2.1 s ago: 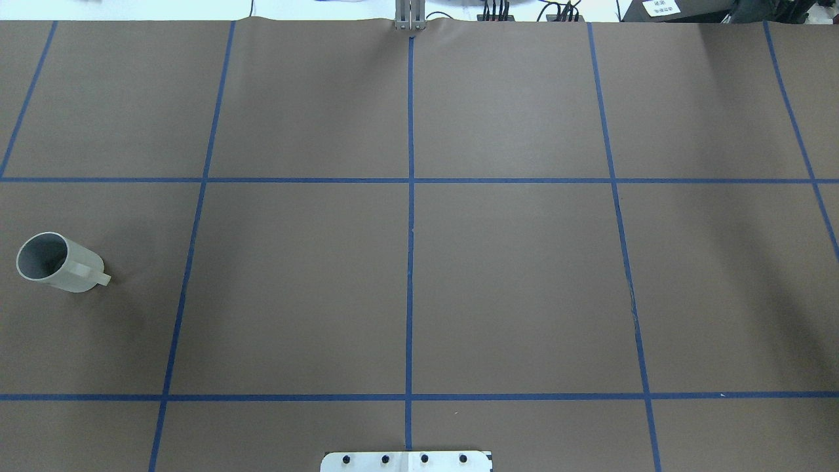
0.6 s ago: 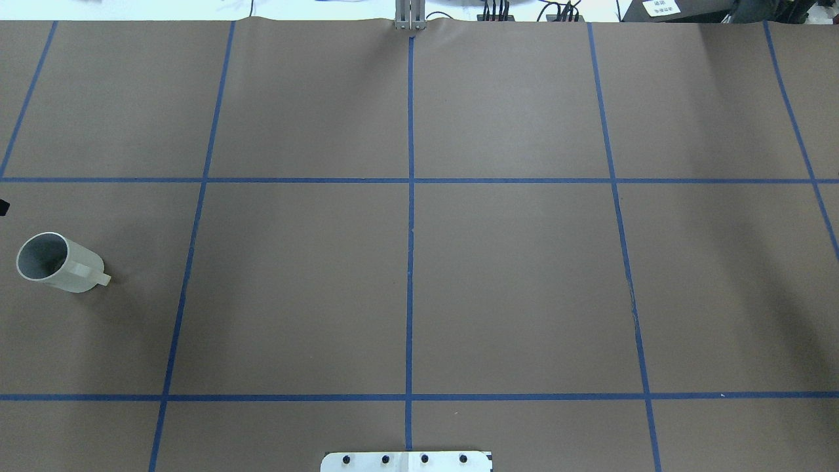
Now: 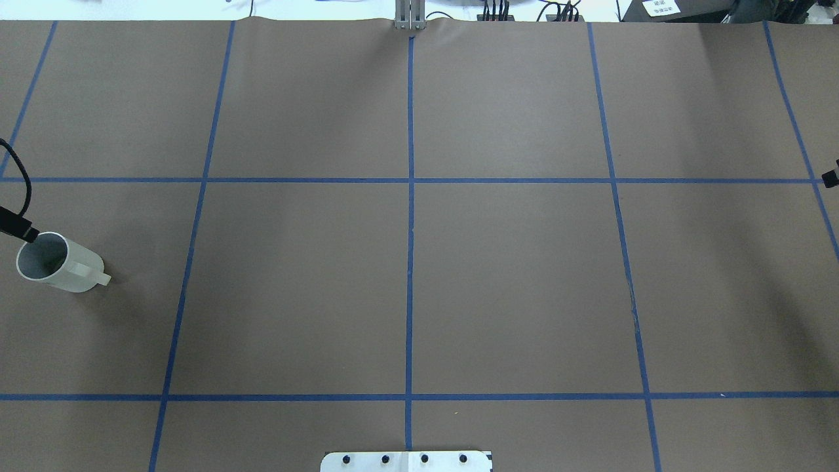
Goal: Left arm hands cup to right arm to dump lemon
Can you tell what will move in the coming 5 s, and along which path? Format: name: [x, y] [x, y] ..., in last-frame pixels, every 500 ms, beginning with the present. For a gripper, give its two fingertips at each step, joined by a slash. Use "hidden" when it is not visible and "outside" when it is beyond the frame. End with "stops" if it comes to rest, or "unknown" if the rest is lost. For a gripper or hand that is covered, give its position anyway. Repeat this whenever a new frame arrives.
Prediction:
white mug: [62, 262] [62, 262] [62, 262] [62, 262] [62, 257] [62, 244] [112, 201] [215, 175] [309, 146] [368, 124] [405, 134]
robot's left gripper: outside/[34, 240] [6, 238]/[42, 263] [16, 241]/[46, 265] [21, 245]/[47, 267] [37, 251]/[46, 258] [40, 234]/[41, 235] [77, 194]/[79, 194] [182, 183]/[184, 182] [284, 156]/[287, 155] [347, 135]/[349, 133] [395, 137]/[396, 135]
robot's right gripper: [825, 183]/outside [816, 186]/outside [813, 188]/outside [810, 191]/outside [808, 192]/outside [805, 189]/outside [764, 153]/[811, 145] [671, 129]/[721, 120] [556, 140]/[605, 131] [469, 170]/[522, 157] [434, 190]/[490, 176]

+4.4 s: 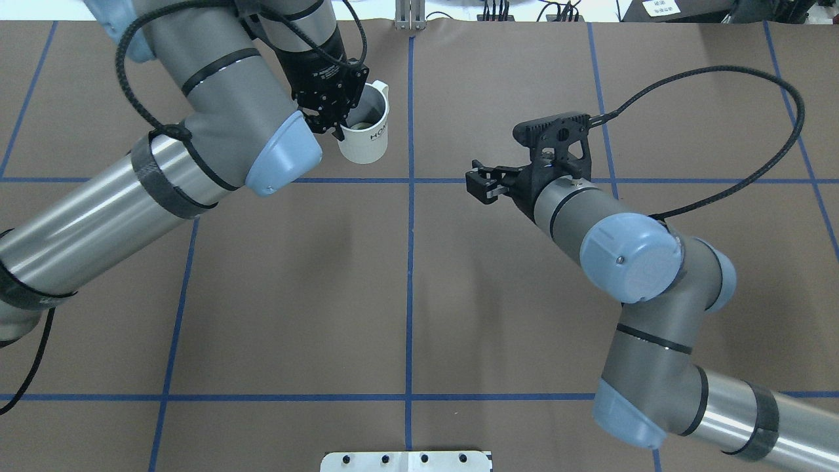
white mug: [363, 123] [400, 133] [438, 143] [459, 151] [463, 157] [468, 162] [472, 167] [473, 170] [473, 170] [484, 170] [545, 167]
robot's left gripper: [341, 136]/[343, 135] [390, 134]/[391, 132] [428, 160]/[429, 158] [442, 169]/[443, 167] [446, 179]/[448, 177] [451, 187]/[452, 185] [453, 190]/[454, 188] [454, 194]/[455, 192] [455, 198]/[458, 193] [440, 178]/[465, 138] [394, 126]/[436, 71]
robot's right gripper: [476, 166]/[529, 154] [437, 189]/[492, 175] [424, 195]/[481, 182] [425, 191]/[483, 180] [428, 189]/[485, 179] [429, 187]/[486, 178] [431, 188]/[488, 179] [431, 187]/[488, 179] [434, 186]/[485, 178] [437, 186]/[488, 178] [499, 180]/[546, 175]

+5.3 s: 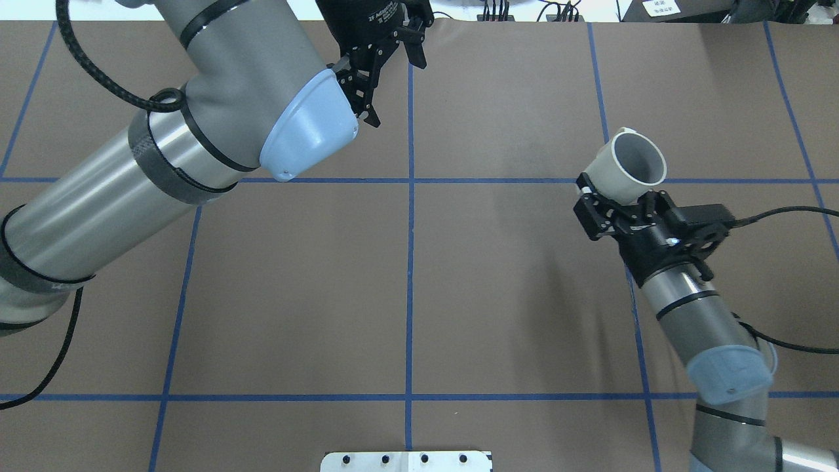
white mug: [627, 165] [774, 173] hidden hidden hidden hidden hidden hidden hidden hidden hidden
robot's left gripper: [375, 121]/[417, 69] [366, 120]/[407, 69] [363, 121]/[405, 72] [363, 123]/[405, 73] [364, 123]/[407, 73] [364, 121]/[406, 71] [359, 109]/[402, 58] [362, 99]/[405, 46] [354, 93]/[397, 40] [350, 88]/[393, 35] [341, 82]/[386, 28]
robot's right gripper: [581, 176]/[624, 174] [728, 178]/[763, 180] outside outside outside outside outside outside outside outside outside

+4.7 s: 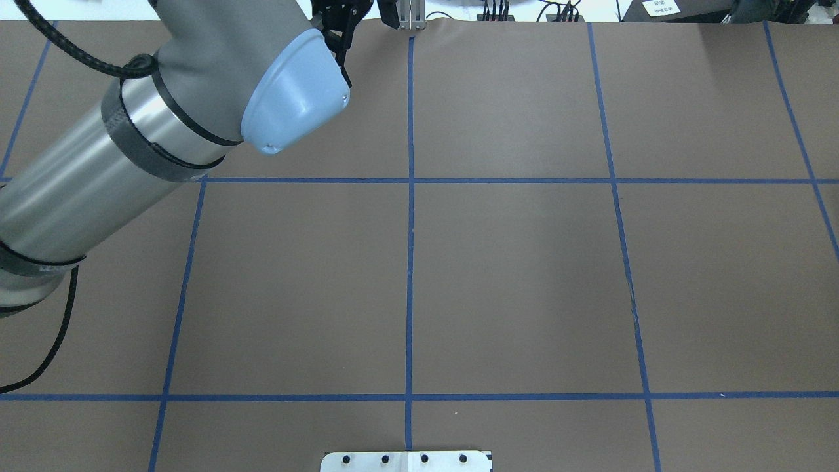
white mug: hidden hidden hidden hidden [783, 179] [675, 159] [555, 143] [483, 152] [440, 163] [426, 177] [413, 190]
robot's left gripper: [345, 83]/[389, 29] [339, 82]/[386, 29] [339, 84]/[385, 32] [336, 89]/[383, 40] [330, 94]/[378, 47] [325, 94]/[374, 50] [312, 89]/[371, 55] [317, 96]/[378, 70] [334, 119]/[395, 98] [334, 144]/[390, 128] [344, 179]/[399, 165]
robot's right gripper: outside outside outside outside [781, 159]/[760, 188] [643, 153]/[652, 168] [514, 148]/[545, 150] [442, 156]/[481, 147] [392, 199]/[434, 182] [376, 219]/[419, 198] [376, 217]/[419, 196]

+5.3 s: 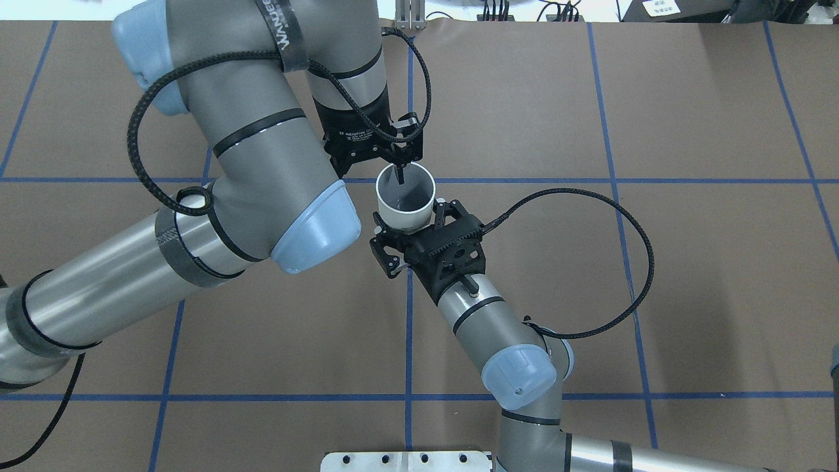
white mug: [405, 198] [405, 200] [405, 201] [405, 201] [406, 204] [410, 213] [396, 206] [306, 193] [210, 192] [111, 225] [65, 247]
robot's left gripper: [345, 192]/[399, 179] [352, 208]/[400, 196] [369, 211]/[391, 205] [375, 212]/[388, 209] [380, 211]/[385, 210] [383, 210]/[386, 209] [382, 199]/[385, 198] [316, 163]/[319, 162] [171, 190]/[174, 190] [65, 218]/[68, 219] [27, 238]/[29, 238]
robot's right gripper: [377, 215]/[421, 195] [377, 214]/[422, 194] [376, 214]/[420, 194] [375, 215]/[419, 194] [376, 219]/[420, 199] [376, 251]/[424, 227] [390, 262]/[436, 238] [413, 232]/[461, 209] [482, 193]/[530, 174] [489, 176]/[536, 159] [532, 136]/[575, 118]

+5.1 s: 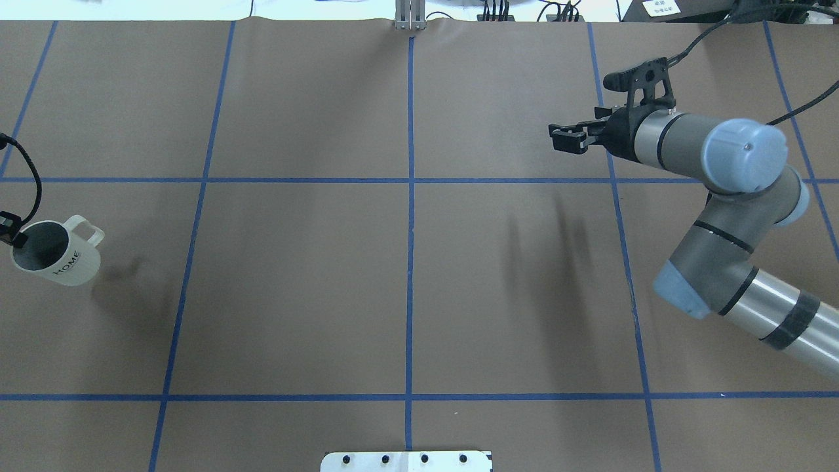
robot's left gripper: [22, 244]/[24, 245] [21, 263]/[22, 264] [13, 253]/[15, 253] [26, 234]/[28, 234] [27, 233]/[30, 233] outside/[16, 198] outside outside outside outside outside
robot's right gripper: [551, 131]/[593, 114] [613, 126]/[652, 113] [624, 128]/[663, 117] [625, 129]/[664, 117] [627, 130]/[665, 119] [660, 127]/[701, 119] [730, 110]/[774, 99] [837, 140]/outside outside outside outside

